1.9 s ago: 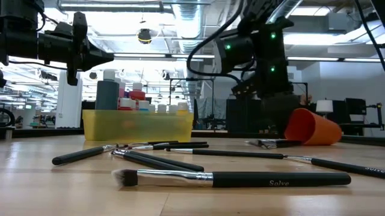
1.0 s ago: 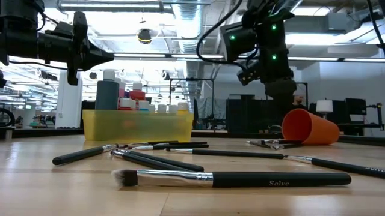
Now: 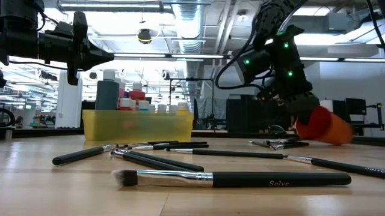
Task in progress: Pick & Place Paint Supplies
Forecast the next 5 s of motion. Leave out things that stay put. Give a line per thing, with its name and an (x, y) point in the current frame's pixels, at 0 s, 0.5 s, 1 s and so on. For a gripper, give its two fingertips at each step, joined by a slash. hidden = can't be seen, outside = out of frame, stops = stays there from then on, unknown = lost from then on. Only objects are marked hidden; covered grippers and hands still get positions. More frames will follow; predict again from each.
orange cup: (324, 126) (316, 120) (278, 113) (234, 100) (223, 107) (221, 120) stops
thin black brush: (291, 146) (290, 146) (289, 146) (289, 146) (289, 146) (289, 146) (289, 146) (289, 146) (289, 146) (290, 146) (272, 108)
thin black brush: (280, 141) (275, 133) (248, 142) (255, 143) stops
thin black brush: (260, 144) (258, 144) (243, 144) (247, 144) stops
robot's right gripper: (304, 125)/(303, 123) (299, 116)/(299, 116) (267, 104)/(267, 104) (229, 86)/(229, 86) (222, 110)/(222, 110) (221, 105)/(225, 106) (256, 66)/(255, 71) (273, 95)/(258, 97) (278, 152)/(261, 148) (274, 160)/(273, 160) (244, 95)/(244, 95)

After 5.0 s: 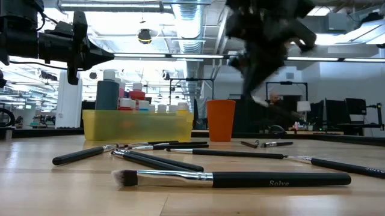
thin black brush: (272, 108) (228, 65) (212, 73) (211, 94) (216, 113) (217, 117) stops
thin black brush: (277, 144) (277, 144) (277, 144) (277, 144) (277, 144) (277, 144) (281, 143) (285, 143) (278, 130) (253, 100) (228, 70)
robot's right gripper: (244, 95)/(244, 95) (208, 24)/(208, 24) (196, 50)/(196, 50) (193, 65)/(193, 65) (197, 67)/(198, 68) (254, 73)/(249, 75) (271, 131)/(256, 130) (271, 150)/(260, 149) (262, 149)/(261, 149) (227, 73)/(227, 73) (212, 23)/(212, 23)

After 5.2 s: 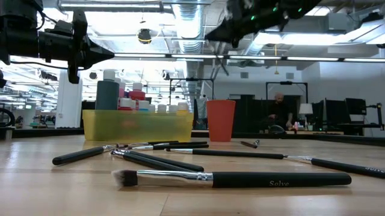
thin black brush: (218, 58) (214, 79) (210, 101) (214, 110) (217, 118) stops
thin black brush: (257, 143) (257, 143) (257, 143) (257, 143) (257, 143) (258, 143) (260, 143) (274, 144) (275, 130) (220, 61) (209, 104)
robot's right gripper: (204, 38)/(204, 38) (193, 71)/(193, 71) (195, 76)/(195, 76) (218, 61)/(216, 63) (251, 101)/(241, 101) (266, 148)/(254, 147) (266, 150)/(258, 148) (259, 149)/(258, 149) (256, 125)/(256, 125) (208, 40)/(208, 41) (198, 55)/(198, 55)

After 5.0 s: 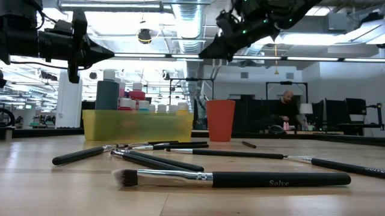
thin black brush: (209, 104) (217, 118) stops
thin black brush: (248, 144) (248, 144) (248, 144) (248, 144) (248, 144) (247, 144) (247, 116) (238, 83) (213, 62) (211, 81) (214, 106)
robot's right gripper: (198, 55)/(198, 55) (211, 50)/(211, 50) (239, 88)/(242, 91) (237, 123)/(247, 123) (228, 132)/(239, 133) (236, 149)/(244, 148) (245, 145)/(245, 145) (213, 72)/(213, 72) (202, 44)/(202, 44) (196, 69)/(196, 69) (198, 70)/(199, 70)

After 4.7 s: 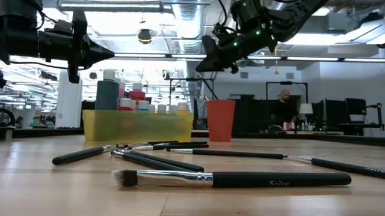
thin black brush: (210, 89) (217, 118) stops
robot's right gripper: (197, 70)/(197, 70) (199, 72)/(201, 72) (225, 78)/(226, 78) (218, 113)/(218, 113) (219, 125)/(219, 125) (221, 131)/(221, 131) (236, 140)/(236, 140) (237, 113)/(237, 113) (250, 111)/(249, 111) (244, 135)/(244, 135) (245, 149)/(245, 148)

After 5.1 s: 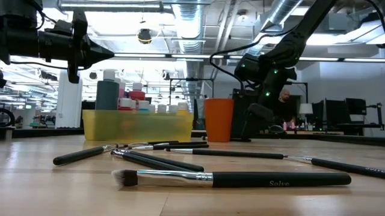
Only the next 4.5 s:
thick black brush: (227, 139) (260, 140) (301, 146) (323, 150) (329, 151) (330, 151) (327, 151) (288, 117) (221, 73) (212, 83)
robot's right gripper: (248, 147)/(247, 147) (282, 149)/(282, 149) (332, 152)/(332, 153) (368, 161)/(367, 161) (356, 142)/(340, 141) (289, 138)/(280, 137) (285, 163)/(282, 162) (243, 100)/(243, 100) (201, 40)/(201, 40) (197, 65)/(197, 65)

